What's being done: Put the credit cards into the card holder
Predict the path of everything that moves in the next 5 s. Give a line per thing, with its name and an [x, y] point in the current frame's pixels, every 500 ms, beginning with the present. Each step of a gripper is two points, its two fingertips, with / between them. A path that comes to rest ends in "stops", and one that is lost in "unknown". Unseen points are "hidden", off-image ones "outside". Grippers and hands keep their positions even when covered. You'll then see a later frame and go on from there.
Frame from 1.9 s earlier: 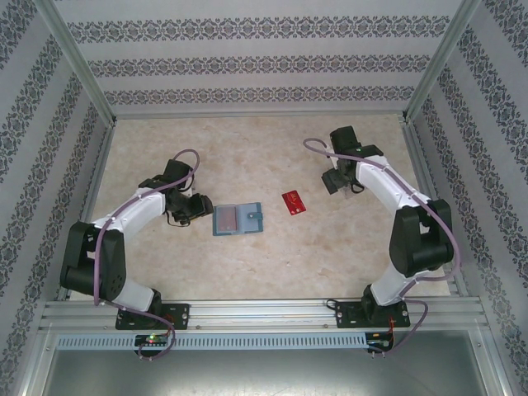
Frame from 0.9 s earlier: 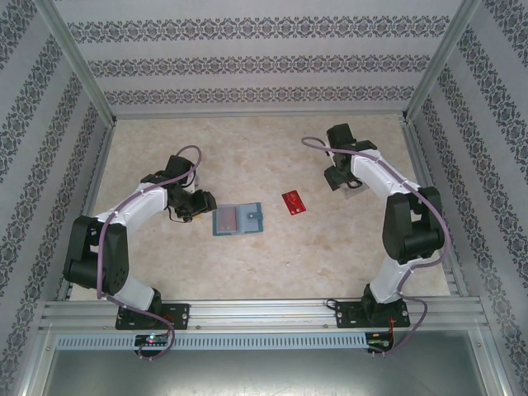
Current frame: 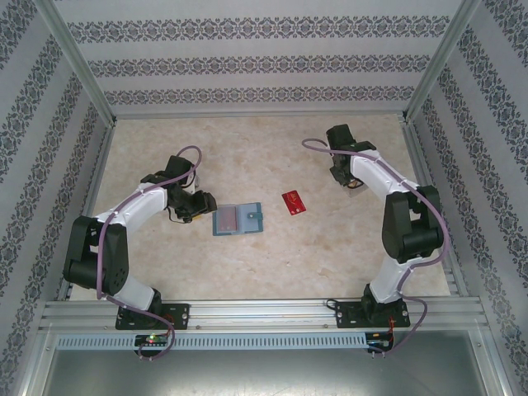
orange credit card: [351, 177] hidden [318, 173] [282, 195] [252, 217] [245, 215] stops
robot's left gripper: [201, 216]/[214, 210] [202, 217]/[215, 212] [205, 220]/[218, 215] [213, 224]/[226, 219] [215, 229]/[224, 225] stops
robot's right gripper: [350, 177]/[360, 171] [352, 177]/[352, 177] [332, 176]/[333, 176] [281, 199]/[282, 199] [257, 218]/[257, 218] [252, 216]/[252, 216] stops

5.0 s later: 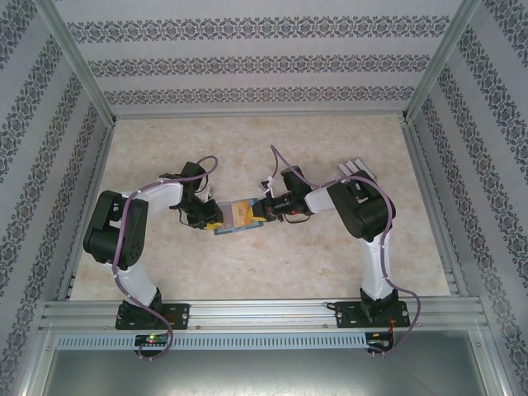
teal card holder: [238, 216] [238, 216] [236, 217] [231, 219] [228, 222] [229, 221] [230, 221] [231, 221] [231, 221] [230, 222] [226, 221]
orange credit card: [242, 214] [240, 214] [235, 215] [228, 217] [222, 220] stops
robot's left gripper: [217, 226]/[221, 225] [217, 226]/[221, 225] [215, 227]/[221, 224] [201, 224]/[212, 219] [203, 226]/[203, 225] [204, 226]/[204, 226] [205, 226]/[205, 226] [204, 227]/[207, 225] [195, 230]/[215, 221] [199, 230]/[217, 220] [206, 226]/[219, 218]
robot's right gripper: [249, 217]/[249, 217] [247, 217]/[247, 217] [246, 218]/[246, 218] [238, 220]/[238, 220] [226, 222]/[227, 223] [228, 220]/[234, 222] [229, 224]/[230, 224] [234, 222]/[240, 223] [242, 217]/[257, 212] [241, 221]/[256, 219] [225, 224]/[238, 224]

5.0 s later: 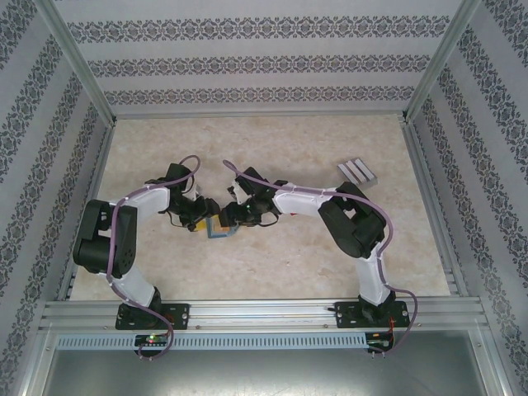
teal card holder: [226, 221] [227, 219] [228, 217] [222, 219] [218, 221] [219, 222] [219, 222] [219, 222] [216, 225] stops
robot's left gripper: [208, 225]/[220, 217] [209, 219]/[221, 211] [213, 216]/[215, 215] [205, 214]/[205, 214] [198, 219]/[198, 219] [198, 219]/[199, 219] [199, 218]/[199, 218] [199, 218]/[199, 218] [208, 216]/[213, 213] [213, 220]/[219, 216] [215, 222]/[218, 220]
robot's right gripper: [222, 224]/[234, 225] [220, 226]/[232, 227] [231, 226]/[240, 227] [215, 224]/[223, 226] [230, 219]/[241, 218] [221, 223]/[235, 219] [235, 217]/[245, 214] [244, 217]/[246, 217] [230, 219]/[231, 219] [231, 219]/[239, 219] [233, 215]/[239, 216]

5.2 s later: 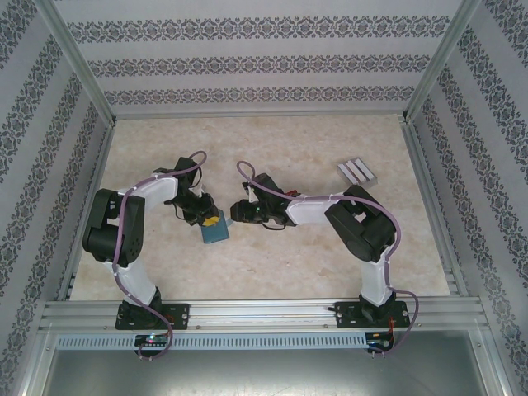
robot's left gripper: [215, 222]/[218, 221] [216, 222]/[218, 221] [216, 222]/[218, 221] [216, 223]/[218, 222] [211, 222]/[214, 220] [203, 231]/[205, 229] [204, 231]/[206, 230] [205, 231]/[207, 230] [207, 231]/[211, 229] [206, 231]/[213, 227] [201, 229]/[213, 222]
robot's right gripper: [232, 215]/[239, 215] [233, 213]/[235, 214] [234, 216]/[239, 217] [237, 216]/[238, 216] [235, 217]/[235, 217] [225, 218]/[227, 218] [223, 221]/[224, 221] [223, 220]/[223, 220] [220, 222]/[221, 222] [224, 218]/[227, 217] [225, 212]/[234, 209]

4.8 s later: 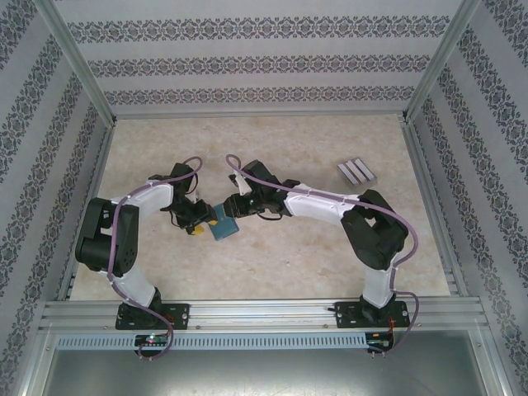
robot's right gripper: [225, 211]/[231, 210] [225, 217]/[235, 213] [228, 215]/[235, 212] [225, 217]/[234, 213] [229, 213]/[230, 212] [225, 214]/[228, 212] [224, 215]/[224, 215] [225, 217]/[231, 214] [231, 213]/[232, 212] [231, 211]/[239, 208] [236, 208]/[240, 206]

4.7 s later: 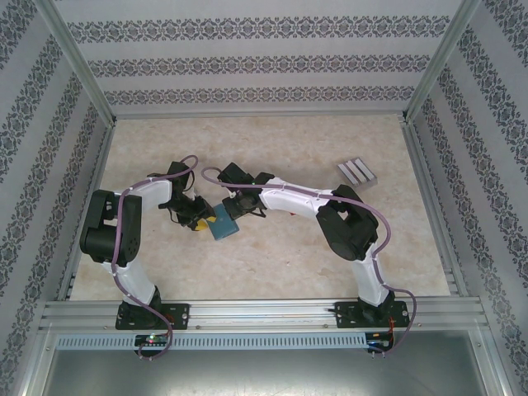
robot's left gripper: [207, 226]/[214, 221] [208, 226]/[214, 221] [208, 226]/[214, 221] [208, 226]/[214, 221] [209, 225]/[215, 221] [211, 225]/[216, 221] [211, 225]/[216, 221] [211, 225]/[216, 221] [211, 225]/[216, 221] [211, 225]/[215, 221] [200, 208]/[206, 204]
robot's right gripper: [235, 208]/[236, 208] [237, 208]/[243, 205] [238, 206]/[239, 205] [231, 210]/[232, 210] [223, 214]/[223, 214] [222, 216]/[223, 215] [222, 216]/[222, 216] [222, 217]/[223, 217] [223, 217]/[224, 217] [223, 219]/[223, 219] [233, 211]/[240, 209]

